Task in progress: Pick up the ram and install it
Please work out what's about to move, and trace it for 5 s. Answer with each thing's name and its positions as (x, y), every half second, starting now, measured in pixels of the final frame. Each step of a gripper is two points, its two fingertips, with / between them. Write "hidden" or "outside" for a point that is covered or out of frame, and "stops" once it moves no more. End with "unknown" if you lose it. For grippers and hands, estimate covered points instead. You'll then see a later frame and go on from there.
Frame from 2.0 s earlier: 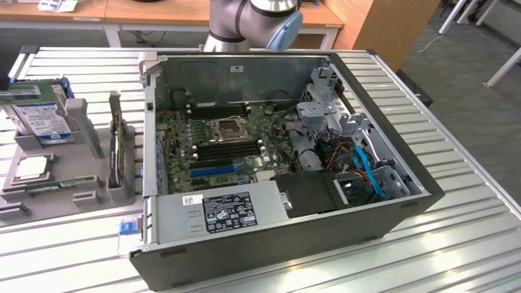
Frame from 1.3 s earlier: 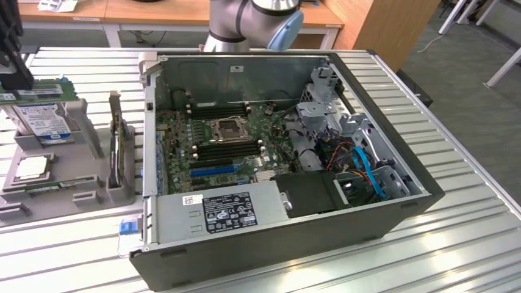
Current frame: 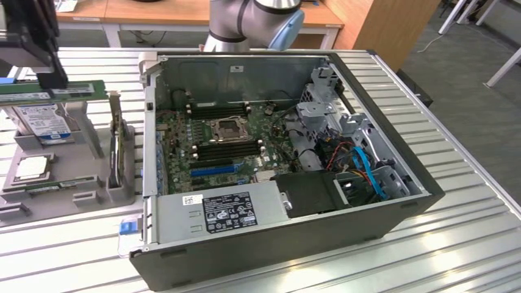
green RAM stick: (39, 94) (54, 93) (68, 92) (81, 92) (93, 92) (105, 91) (117, 91) (129, 90) (142, 90) (154, 90) (167, 90)
gripper: (60, 84)/(60, 85) (76, 84)/(76, 84) (92, 83)/(92, 84) (105, 83)/(105, 84) (115, 83)/(115, 83) (125, 83)/(125, 83) (137, 82)/(137, 83) (151, 82)/(151, 83) (163, 82)/(163, 82) (175, 81)/(175, 82) (186, 81)/(186, 82)

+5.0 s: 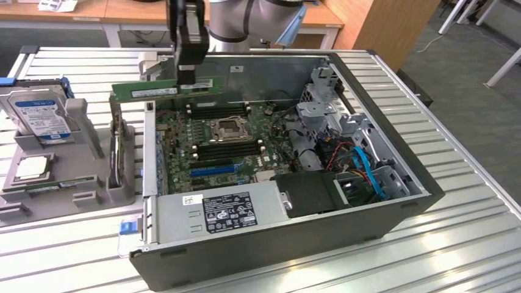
green RAM stick: (167, 90) (179, 89) (191, 89) (202, 89) (212, 89) (216, 88) (221, 88) stops
gripper: (186, 81)/(186, 82) (198, 81)/(198, 81) (208, 80)/(209, 81) (219, 80)/(219, 81) (229, 80)/(230, 81) (238, 80)/(238, 80) stops

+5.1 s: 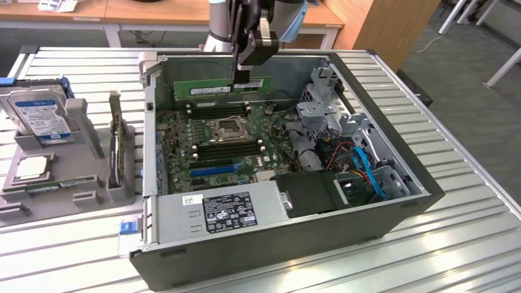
green RAM stick: (223, 89) (223, 92) (222, 95) (222, 99) (223, 102) (226, 102) (231, 103) (236, 103) (242, 103) stops
gripper: (238, 81)/(239, 81) (238, 84)/(238, 84) (238, 87)/(238, 88) (237, 92)/(237, 93) (237, 95)/(237, 96) (240, 96)/(240, 96) (248, 96)/(248, 96) (257, 96)/(257, 97) stops

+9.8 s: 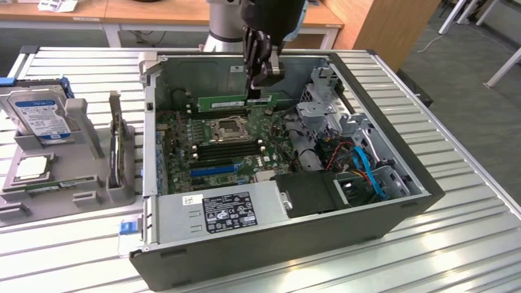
green RAM stick: (237, 103) (236, 100) (236, 98) (235, 96) (234, 94) (234, 92) (234, 93) (234, 94) (233, 98) (233, 101) (233, 104)
gripper: (251, 97)/(251, 97) (250, 94)/(250, 95) (248, 92)/(249, 92) (247, 89)/(248, 90) (247, 87)/(247, 88) (246, 86)/(246, 86) (246, 86)/(246, 86) (246, 89)/(246, 90) (245, 93)/(245, 93) (244, 97)/(245, 97) (244, 100)/(244, 100)

